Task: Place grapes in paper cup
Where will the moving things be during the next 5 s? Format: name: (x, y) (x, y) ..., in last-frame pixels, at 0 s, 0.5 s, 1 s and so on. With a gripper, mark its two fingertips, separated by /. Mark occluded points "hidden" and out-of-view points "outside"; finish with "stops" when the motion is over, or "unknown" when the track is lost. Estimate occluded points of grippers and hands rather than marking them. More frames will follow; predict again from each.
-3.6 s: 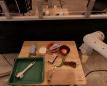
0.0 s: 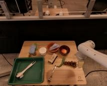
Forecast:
bunch of dark grapes: (71, 64) (71, 64) (71, 64) (71, 64) (70, 63) (70, 62) (69, 61) (68, 60) (68, 59) (67, 58) (67, 57)
robot's right gripper: (79, 67)/(74, 56) (77, 68)/(73, 57) (76, 68)/(72, 57) (75, 69)/(72, 58) (73, 69)/(71, 59) (72, 70)/(69, 59) (72, 68)/(70, 60) (71, 65)/(70, 63) (71, 64)/(71, 63) (72, 63)/(72, 62) (72, 61)/(72, 60)

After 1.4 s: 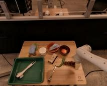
bunch of dark grapes: (71, 64) (70, 63) (70, 62) (69, 61) (69, 60) (68, 59) (68, 58) (67, 58) (66, 57) (66, 56) (65, 55)
robot's right gripper: (75, 69)/(72, 58) (74, 69)/(71, 59) (72, 70)/(70, 59) (71, 68)/(70, 60) (71, 66)/(70, 62) (71, 64)/(71, 63) (72, 63)/(72, 62) (72, 61)/(71, 61) (70, 59)/(70, 58) (69, 57)/(69, 56) (66, 54)/(66, 53)

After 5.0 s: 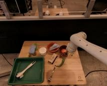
bunch of dark grapes: (65, 55) (63, 54) (61, 53) (58, 52) (56, 50) (54, 49) (51, 48) (49, 47) (47, 46) (44, 45) (42, 44)
robot's right gripper: (66, 54)/(66, 53) (63, 52)/(63, 52) (62, 50)/(61, 50) (59, 48)/(58, 48) (56, 47)/(56, 46) (54, 46)/(53, 45) (52, 45)/(52, 44) (50, 43)/(49, 43) (47, 43)/(47, 43) (45, 43)/(44, 43) (43, 43)/(43, 42)

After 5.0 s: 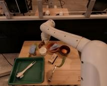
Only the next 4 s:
bunch of dark grapes: (42, 44) (42, 45) (42, 45) (42, 46) (41, 46) (41, 47) (41, 47) (41, 48) (41, 48)
robot's right gripper: (43, 43)/(43, 42) (42, 44)/(42, 43) (42, 45)/(42, 44) (42, 46)/(41, 45) (42, 46)/(41, 45) (42, 46)/(41, 46) (43, 47)/(41, 45) (42, 46)/(42, 46) (41, 47)/(41, 47)

